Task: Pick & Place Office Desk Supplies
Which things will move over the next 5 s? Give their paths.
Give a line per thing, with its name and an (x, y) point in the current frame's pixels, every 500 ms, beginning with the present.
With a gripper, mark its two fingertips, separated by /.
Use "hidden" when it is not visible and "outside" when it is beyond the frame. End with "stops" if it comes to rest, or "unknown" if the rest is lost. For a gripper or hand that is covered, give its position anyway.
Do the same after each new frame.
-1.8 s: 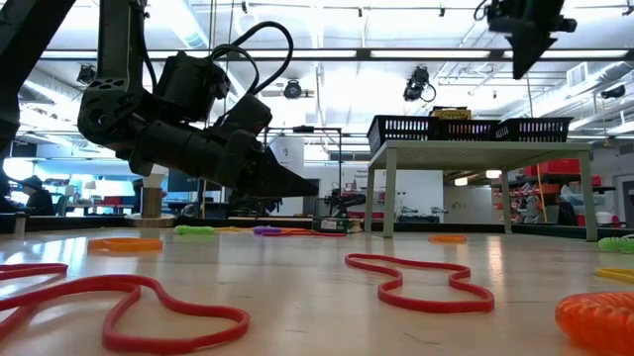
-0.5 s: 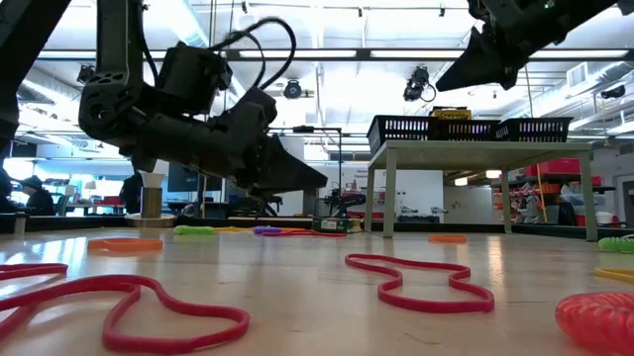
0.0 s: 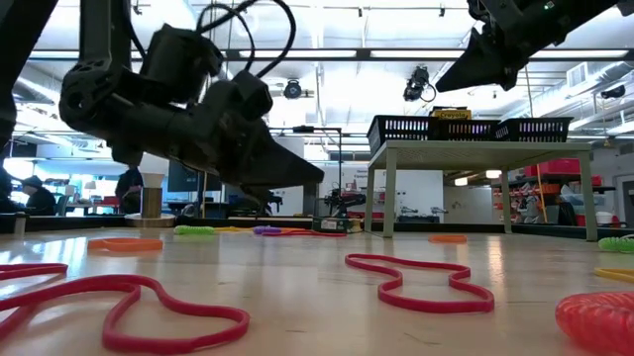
red rubber band: (10, 272) (10, 272) (9, 272) (5, 271) (5, 273) (5, 273) (2, 273) (11, 273) (49, 261) (107, 234) (164, 214)
robot's left gripper: (320, 177)/(320, 177) (254, 194)/(253, 194) (149, 233)/(145, 229) (13, 222)/(6, 221) (81, 178)/(44, 157) (31, 251)/outside outside outside (80, 227)/(78, 227) (210, 138)/(209, 138) (227, 137)/(227, 137)

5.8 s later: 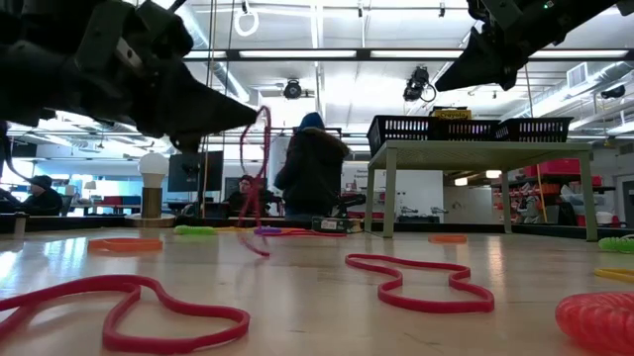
red rubber band: (255, 182) (253, 176) (270, 174) (283, 164) (327, 155) (357, 154) (364, 162) (369, 161) (369, 159) (376, 156) (385, 152)
robot's left gripper: (254, 118)/(254, 118) (257, 120)/(257, 119) (263, 122)/(263, 121) (298, 115)/(298, 115) (341, 98)/(341, 98) (363, 104)/(363, 104) (362, 110)/(362, 110) (362, 111)/(362, 111) (362, 108)/(362, 107) (362, 102)/(363, 102) (362, 103)/(363, 101)
robot's right gripper: (437, 86)/(437, 86) (437, 86)/(437, 86) (437, 86)/(437, 86) (437, 86)/(437, 86) (437, 86)/(437, 86) (435, 84)/(435, 85) (421, 59)/(421, 60) (407, 106)/(407, 109) (397, 125)/(401, 141) (374, 123)/(381, 146) (365, 130)/(367, 133)

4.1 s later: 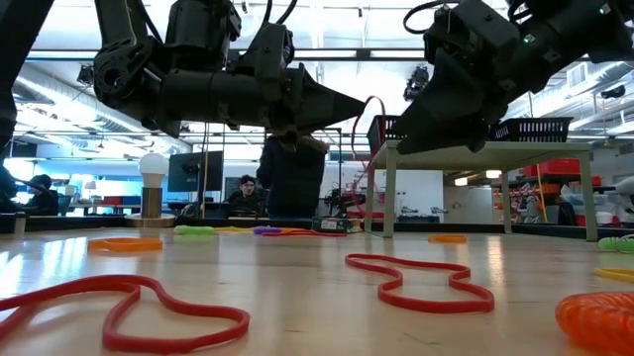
red rubber band: (369, 158) (378, 155) (387, 152) (428, 120) (491, 69) (519, 80) (521, 96) (513, 112) (513, 121) hidden hidden
robot's left gripper: (362, 107)/(362, 107) (363, 101)/(363, 101) (362, 102)/(362, 98) (324, 90)/(323, 69) (307, 99)/(304, 81) stops
robot's right gripper: (394, 130)/(398, 148) (371, 129)/(379, 151) (366, 130)/(367, 131) (413, 46)/(413, 46) (484, 33)/(484, 33) (515, 65)/(515, 65) (527, 70)/(527, 69) (508, 97)/(509, 97) (513, 116)/(525, 110) (513, 118)/(534, 109) (492, 91)/(499, 87)

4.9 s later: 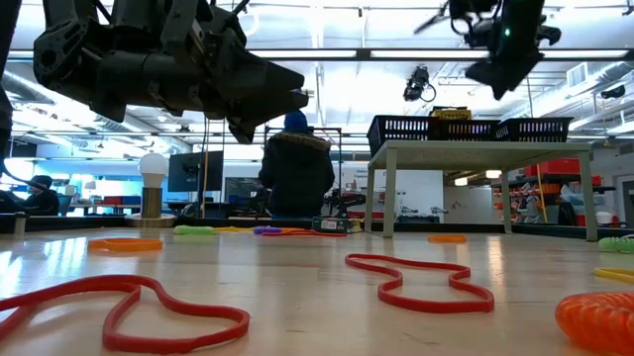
small black binder clip: hidden hidden hidden hidden hidden hidden (508, 56) (455, 73) (402, 99) (401, 123) hidden
robot's left gripper: (307, 100)/(302, 82) (297, 118)/(296, 114) (296, 120)/(295, 118) (296, 122)/(295, 120) (295, 125)/(294, 122) (295, 125)/(294, 122) (304, 124)/(304, 123) (267, 106)/(267, 105) (264, 122)/(264, 121) (267, 123)/(266, 122) (265, 136)/(265, 135)
robot's right gripper: (498, 99)/(511, 90) (476, 69)/(476, 70) (518, 83)/(517, 86) outside outside outside outside (419, 46)/(420, 46) (403, 113)/(404, 113) (400, 132)/(406, 128) (412, 93)/(415, 93)

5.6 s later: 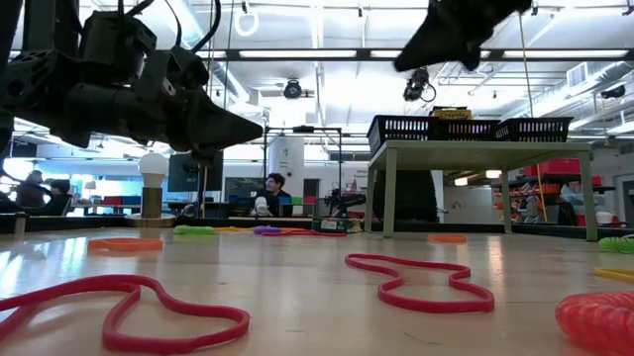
red rubber band: (303, 233) (303, 233) (303, 233) (303, 233) (303, 233) (305, 233) (311, 229) (313, 211) (314, 190) (316, 168) (322, 182)
robot's left gripper: (262, 133)/(262, 132) (289, 137)/(289, 136) (283, 170)/(285, 167) (267, 191)/(273, 188) (283, 212)/(292, 211) (285, 234)/(295, 234) (294, 231)/(294, 231) (301, 182)/(301, 182) (322, 120)/(322, 120) (325, 103)/(326, 103) (323, 106)/(324, 102)
robot's right gripper: (398, 66)/(398, 66) (410, 103)/(410, 104) (417, 101)/(417, 102) (418, 108)/(418, 109) (415, 113)/(414, 113) (408, 117)/(408, 118) (408, 118)/(408, 118) (407, 119)/(407, 120) (360, 134)/(363, 144) (329, 130)/(333, 143) (331, 134)/(331, 135)

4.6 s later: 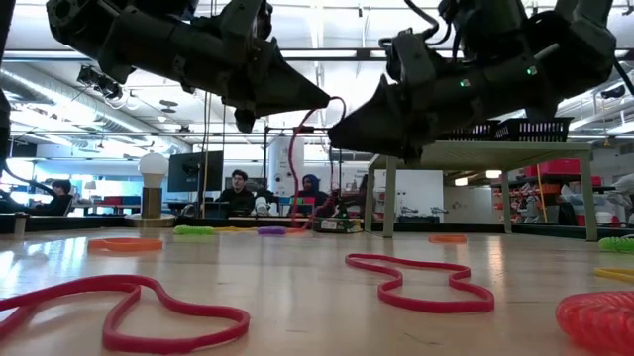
red rubber band: (316, 164) (323, 186) (330, 246) (330, 246) (391, 151) (446, 79) (474, 97) (503, 116) hidden hidden hidden
robot's left gripper: (326, 101)/(327, 101) (318, 97)/(319, 90) (281, 110)/(283, 103) (244, 101)/(242, 91) stops
robot's right gripper: (329, 134)/(333, 142) (333, 138)/(333, 139) (343, 167)/(343, 167) (312, 243)/(320, 243) (337, 186)/(338, 186) (455, 51)/(455, 51) (504, 71)/(504, 71) (523, 113)/(525, 112) (511, 114)/(526, 104) (497, 91)/(497, 91) (466, 57)/(466, 57)

